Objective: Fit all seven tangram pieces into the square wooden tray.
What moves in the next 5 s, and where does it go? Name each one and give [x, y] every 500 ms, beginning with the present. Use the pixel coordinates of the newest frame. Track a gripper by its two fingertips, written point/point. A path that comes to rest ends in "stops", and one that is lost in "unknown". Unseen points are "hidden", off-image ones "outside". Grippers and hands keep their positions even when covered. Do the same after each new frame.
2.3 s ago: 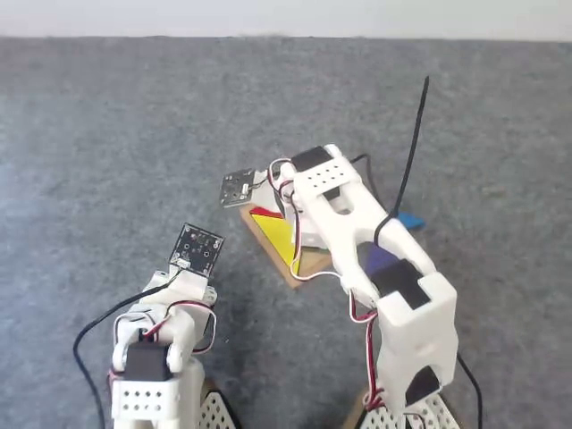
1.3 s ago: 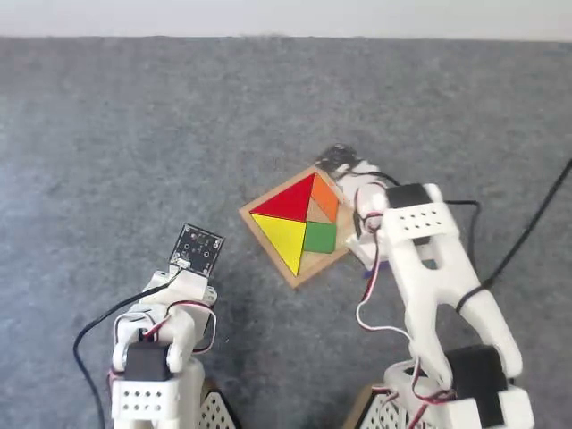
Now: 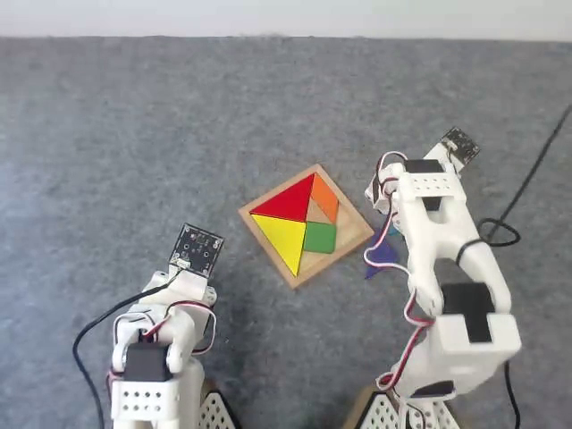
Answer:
small blue triangle: [404, 223] [404, 223] [404, 223] [397, 223] [379, 224] [315, 243] [308, 253] [309, 256] stops
right gripper: [393, 213]/[407, 224] [395, 211]/[411, 228] [395, 213]/[411, 229] [389, 215]/[404, 229] [370, 217]/[388, 229] [306, 237]/[325, 244] [299, 247]/[318, 252] [299, 251]/[319, 253] [299, 254]/[317, 249] [299, 257]/[316, 246] [299, 256]/[316, 243]

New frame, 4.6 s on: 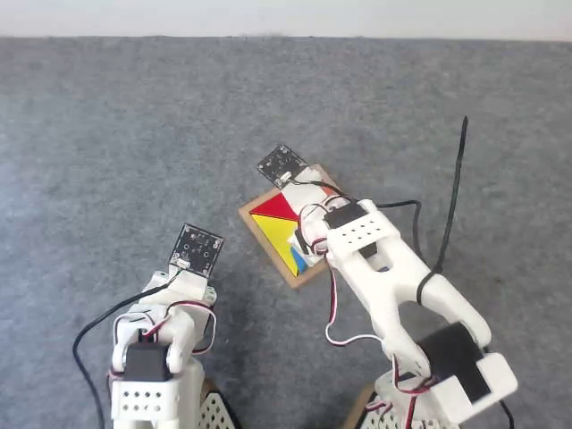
right gripper: [299, 257]/[316, 245] [299, 256]/[316, 243] [302, 255]/[319, 242] [307, 259]/[322, 246] [312, 271]/[323, 261] [311, 269]/[320, 260] [311, 264]/[319, 256] [340, 256]/[349, 250] [368, 248]/[380, 243] [369, 247]/[386, 243] [370, 246]/[392, 243]

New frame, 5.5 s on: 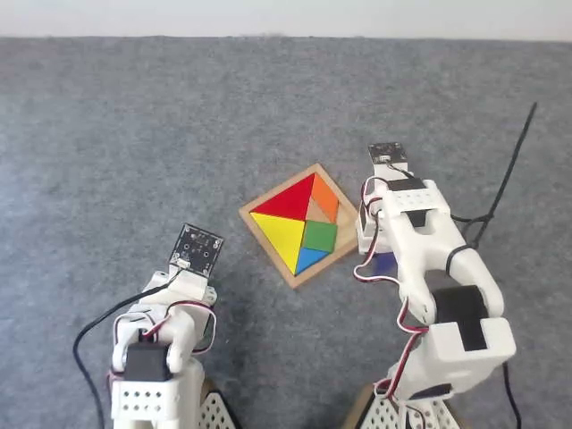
purple triangle: [381, 256] [383, 259] [383, 259] [374, 251] [362, 240] [353, 230] [350, 226] [351, 230] [351, 231] [350, 232] [346, 233]
right gripper: [371, 245]/[399, 242] [373, 252]/[399, 251] [372, 254]/[395, 255] [364, 246]/[386, 248] [351, 236]/[374, 236] [342, 226]/[365, 224] [339, 222]/[362, 221] [339, 227]/[362, 225] stops

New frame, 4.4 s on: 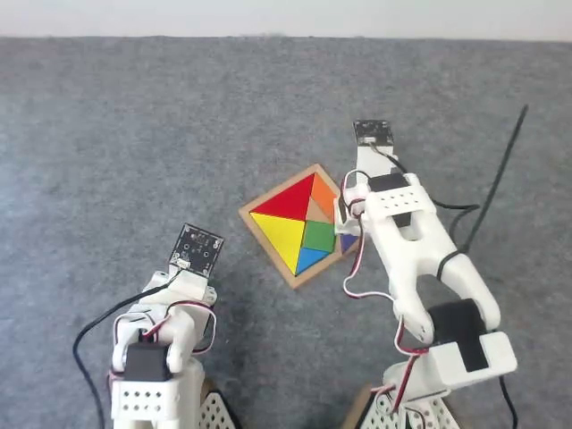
right gripper: [341, 229]/[364, 228] [335, 229]/[357, 227] [349, 232]/[371, 230] [363, 235]/[384, 233] [371, 237]/[390, 236] [356, 238]/[370, 237] [346, 239]/[356, 237] [345, 239]/[354, 237] [370, 243]/[378, 241] [372, 237]/[380, 236] [374, 232]/[381, 230]

